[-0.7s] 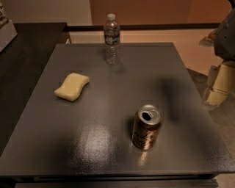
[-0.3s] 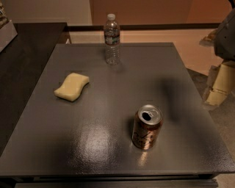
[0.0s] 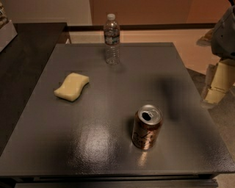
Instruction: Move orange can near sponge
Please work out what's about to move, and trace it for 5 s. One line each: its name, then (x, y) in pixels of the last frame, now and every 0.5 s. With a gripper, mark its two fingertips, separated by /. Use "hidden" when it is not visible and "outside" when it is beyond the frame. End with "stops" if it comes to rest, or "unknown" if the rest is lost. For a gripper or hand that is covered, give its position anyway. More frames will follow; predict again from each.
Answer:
orange soda can: (147, 127) (147, 127) (147, 127) (147, 127) (147, 127) (147, 127) (147, 128) (146, 128) (136, 116) (122, 100) (107, 91)
robot gripper: (197, 43)/(206, 106) (189, 57)/(202, 122) (179, 70)/(195, 141) (163, 79)/(181, 152) (154, 84)/(173, 157) (148, 87)/(167, 157) (142, 99)/(156, 150) (138, 110)/(146, 141) (130, 98)/(136, 128) (117, 81)/(120, 109) (103, 72)/(104, 98)

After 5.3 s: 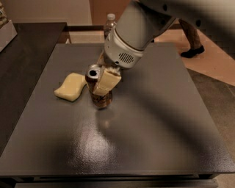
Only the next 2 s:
orange soda can: (99, 87) (91, 84) (89, 83) stops
robot gripper: (95, 69)/(95, 93) (89, 67)/(87, 91) (88, 66)/(85, 89) (88, 66)/(85, 88) (88, 65)/(86, 87)

